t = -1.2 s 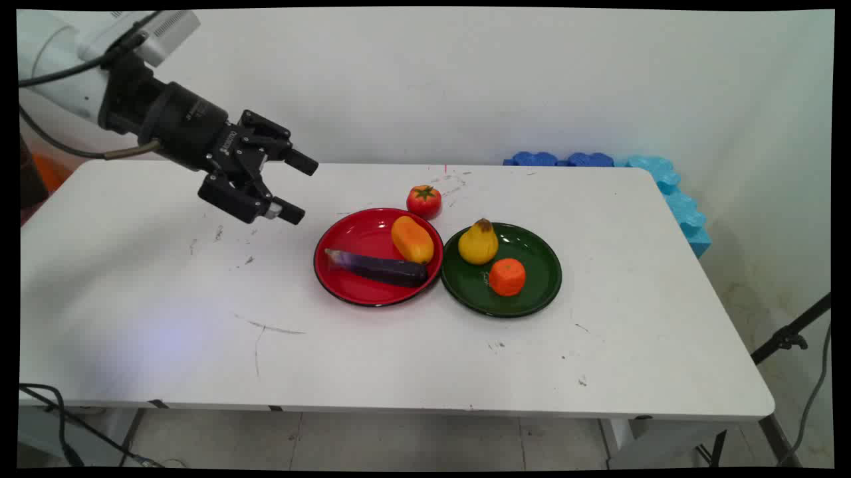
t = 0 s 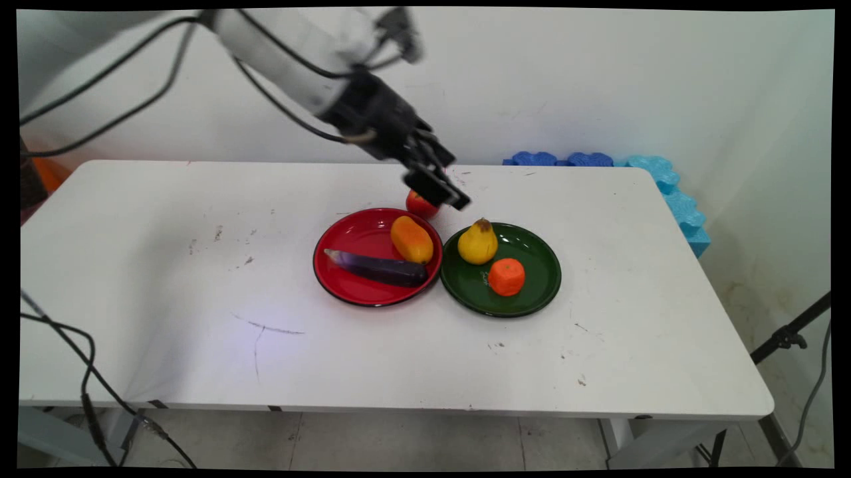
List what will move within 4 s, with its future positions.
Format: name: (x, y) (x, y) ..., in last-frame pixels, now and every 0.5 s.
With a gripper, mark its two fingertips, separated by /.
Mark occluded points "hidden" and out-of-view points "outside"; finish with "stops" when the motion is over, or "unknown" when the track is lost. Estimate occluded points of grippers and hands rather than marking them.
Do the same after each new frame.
orange tangerine: (507, 276) (507, 276) (507, 276) (508, 274) (510, 267) (513, 259) (485, 278) (454, 297) (432, 312)
black robot gripper: (464, 204)/(451, 161) (494, 244)/(483, 203) (509, 273)/(500, 238) (516, 282)/(509, 251) (516, 275)/(510, 248) (516, 269)/(512, 245) (486, 288)/(484, 262) (454, 309)/(454, 282) (431, 324)/(432, 296)

